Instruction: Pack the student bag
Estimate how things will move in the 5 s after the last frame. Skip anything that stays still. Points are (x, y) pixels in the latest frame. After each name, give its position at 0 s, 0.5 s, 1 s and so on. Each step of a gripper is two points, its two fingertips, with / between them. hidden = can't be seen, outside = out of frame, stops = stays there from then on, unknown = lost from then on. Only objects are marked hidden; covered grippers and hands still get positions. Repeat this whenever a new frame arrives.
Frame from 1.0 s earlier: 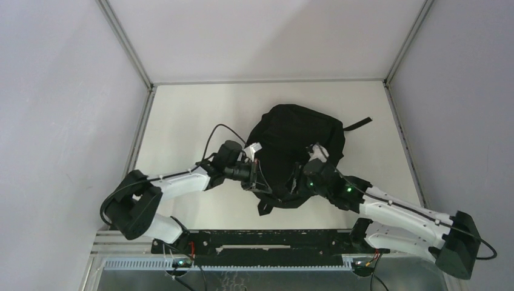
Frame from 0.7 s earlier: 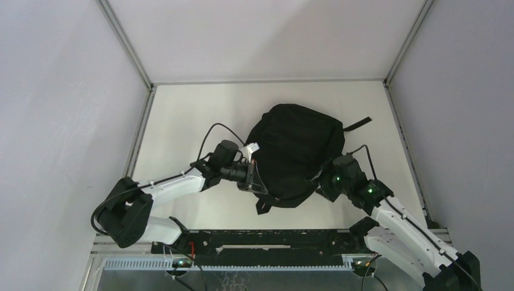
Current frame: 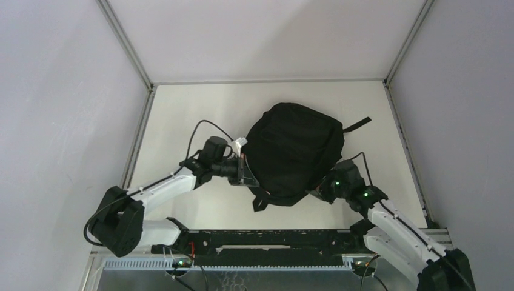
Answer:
black backpack: (293, 153) (289, 148) (289, 147) (290, 146) (295, 145) (304, 145) (308, 145) stops
robot's left gripper: (259, 184)/(259, 184) (256, 170)/(256, 170) (256, 170)/(256, 170) (257, 169)/(257, 169) (257, 168)/(257, 168) (257, 162)/(257, 162) (277, 171)/(278, 171) (298, 173)/(307, 177) (294, 179)/(304, 183) (295, 178)/(304, 182) (299, 178)/(299, 178)
robot's right gripper: (307, 190)/(307, 190) (312, 181)/(322, 189) (283, 183)/(292, 194) (279, 173)/(285, 183) (286, 175)/(286, 175) (323, 172)/(323, 172) (326, 168)/(335, 173) (331, 165)/(339, 171) stops

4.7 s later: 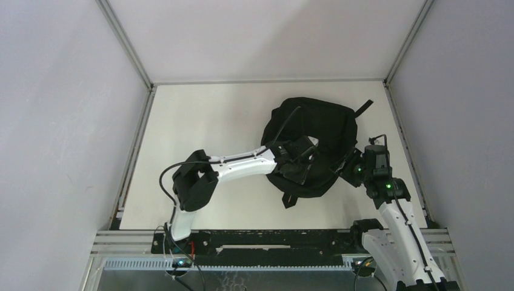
black backpack: (308, 145) (308, 145) (309, 145) (312, 144) (314, 143) (314, 143) (314, 143) (311, 146) (309, 151) stops
robot's left gripper: (297, 178)/(303, 181) (299, 175)/(299, 175) (300, 174)/(300, 174) (291, 171)/(291, 171) (277, 160)/(277, 160) (279, 158)/(279, 158) (281, 156)/(281, 156) (276, 153)/(276, 153) (263, 142)/(263, 142) (268, 138)/(268, 138) (261, 132)/(269, 130)
robot's right gripper: (332, 167)/(340, 173) (331, 169)/(338, 175) (317, 180)/(324, 190) (314, 183)/(314, 183) (328, 183)/(328, 183) (316, 167)/(333, 172) (282, 178)/(299, 167) (287, 170)/(287, 170) (291, 183)/(291, 183) (289, 193)/(289, 193) (286, 190)/(286, 190)

